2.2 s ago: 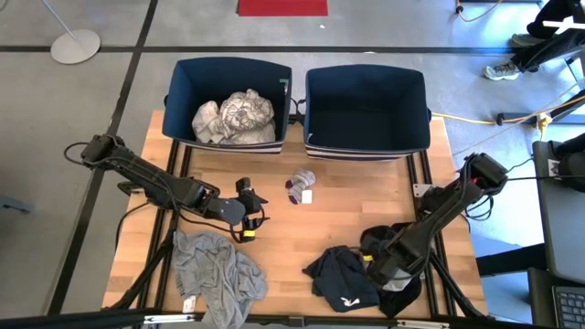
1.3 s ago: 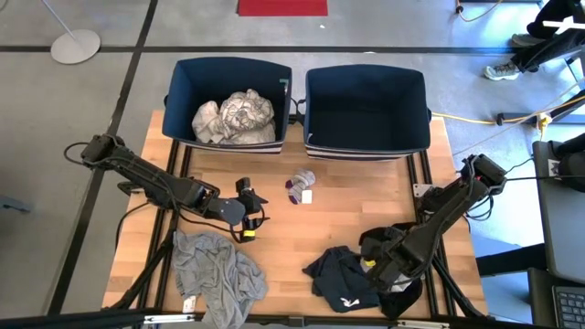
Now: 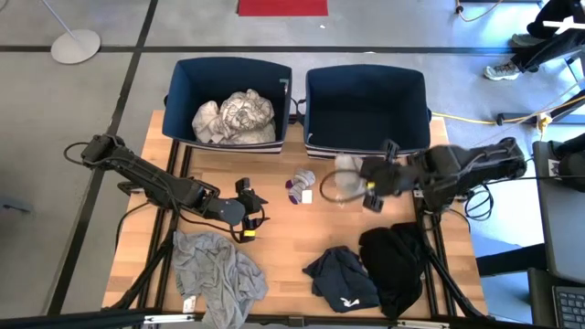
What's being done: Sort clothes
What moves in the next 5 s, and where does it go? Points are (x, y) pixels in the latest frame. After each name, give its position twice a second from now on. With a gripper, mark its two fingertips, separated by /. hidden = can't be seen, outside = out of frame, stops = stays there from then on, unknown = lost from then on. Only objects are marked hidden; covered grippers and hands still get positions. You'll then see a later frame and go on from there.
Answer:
small light grey garment: (351, 176) (355, 118) (362, 89) (352, 108) (344, 124) (341, 130) stops
large grey shirt: (218, 276) (218, 276) (218, 276) (218, 276) (218, 276) (218, 276) (218, 276) (218, 276) (218, 276) (220, 277) (233, 279)
robot's left gripper: (268, 203)/(269, 218) (268, 203)/(270, 218) (268, 203)/(269, 218) (268, 203)/(269, 218) (267, 203)/(268, 217) (257, 210)/(258, 224) (235, 219)/(236, 233) (216, 236)/(216, 250) (200, 247)/(199, 261) (195, 251)/(193, 264) (215, 249)/(213, 263)
robot's right gripper: (358, 174)/(358, 173) (361, 110)/(361, 109) (367, 85)/(368, 84) (353, 99)/(354, 99) (346, 110)/(355, 102) (337, 117)/(347, 104) (317, 179)/(321, 162) (281, 242)/(281, 224) (254, 277)/(253, 260) (249, 281)/(248, 264) (247, 270)/(247, 254)

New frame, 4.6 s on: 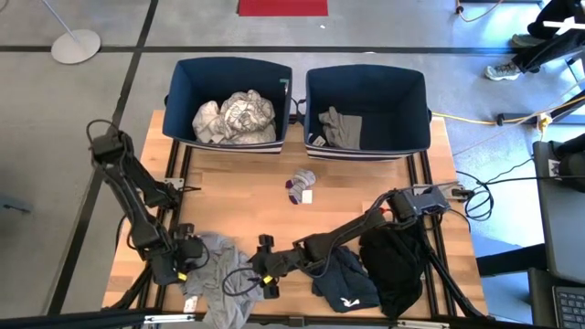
large grey shirt: (221, 277) (236, 279) (240, 279) (243, 277) (248, 275) (248, 272) (252, 266) (265, 248) (283, 211) (303, 154) (338, 98)
robot's left gripper: (198, 251)/(197, 264) (218, 249)/(217, 263) (225, 250)/(223, 264) (235, 248)/(233, 261) (245, 248)/(242, 262) (251, 245)/(248, 259) (248, 242)/(246, 256) (241, 222)/(242, 236) (242, 221)/(243, 235) stops
robot's right gripper: (248, 279)/(248, 263) (247, 269)/(247, 254) (254, 276)/(254, 256) (249, 255)/(253, 236) (243, 256)/(245, 237) (241, 251)/(241, 242) (250, 242)/(250, 239) (269, 228)/(269, 225) (282, 196)/(282, 193) (312, 132)/(313, 129) (368, 46)/(371, 44)

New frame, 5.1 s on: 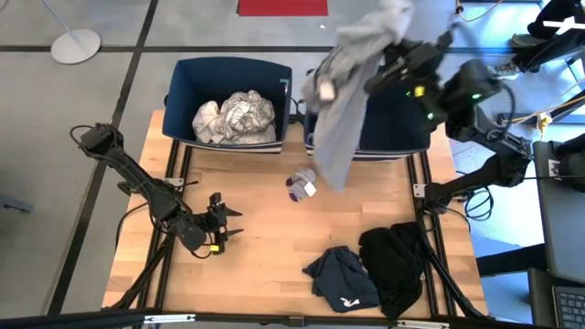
large grey shirt: (349, 87) (375, 78) (373, 91) (364, 108) (355, 125) (349, 130) (344, 133) stops
robot's right gripper: (381, 31)/(384, 29) outside (389, 50)/(392, 49) (372, 94)/(375, 92) (359, 110)/(362, 108) (353, 113)/(367, 102) (351, 160)/(359, 144) (355, 191)/(362, 175) (355, 192)/(364, 176) (352, 158)/(364, 142) (359, 139)/(371, 124)

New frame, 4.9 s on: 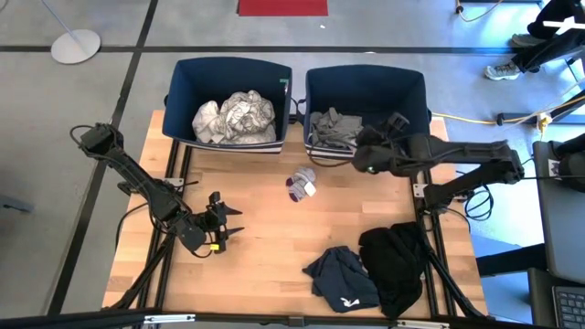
grey and purple socks: (301, 185) (301, 185) (301, 185) (301, 185) (301, 185) (301, 185) (301, 184) (301, 184) (301, 182) (300, 185) (297, 197)
robot's right gripper: (361, 138)/(374, 123) (352, 178)/(361, 161) (354, 174)/(364, 158) (360, 139)/(374, 126) (358, 137)/(371, 125) (321, 190)/(329, 173) (304, 198)/(311, 183) (298, 186)/(309, 175) (299, 184)/(309, 175) (303, 183)/(304, 182) (300, 195)/(301, 194)

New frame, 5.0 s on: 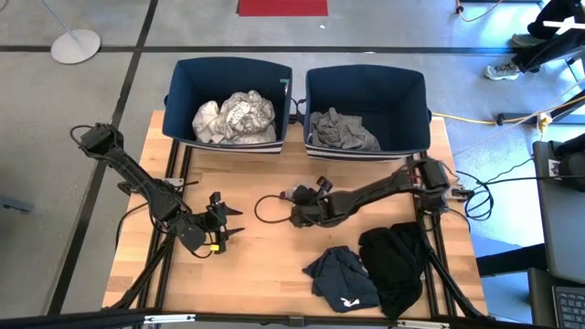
grey and purple socks: (297, 197) (303, 185) (335, 129) (347, 114) (347, 127) (347, 133) stops
robot's right gripper: (300, 195)/(301, 194) (308, 183)/(309, 182) (338, 131)/(339, 129) (353, 108)/(356, 107) (351, 113)/(360, 108) (344, 122)/(356, 113) (331, 164)/(339, 150) (330, 224)/(335, 208) (332, 262)/(337, 246) (346, 272)/(352, 256) (347, 271)/(352, 257)

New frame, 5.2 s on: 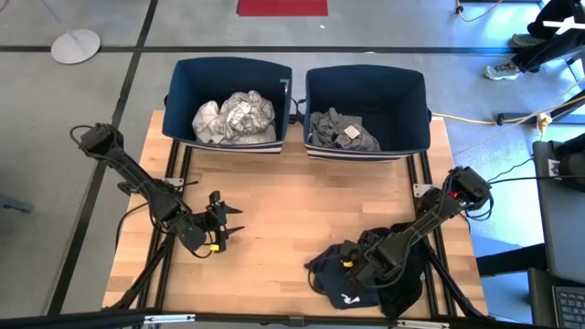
navy garment: (344, 277) (342, 272) (333, 252) (330, 209) (335, 158) (340, 106) (356, 99) (364, 107) (367, 115) stops
robot's right gripper: (349, 269)/(354, 256) (350, 261)/(351, 260) (339, 251)/(339, 250) (326, 216)/(326, 215) (326, 156)/(326, 154) (362, 94)/(363, 92) (372, 82)/(374, 81) (376, 99)/(377, 98) (369, 108)/(382, 101) (342, 130)/(357, 119) (338, 200)/(349, 184)

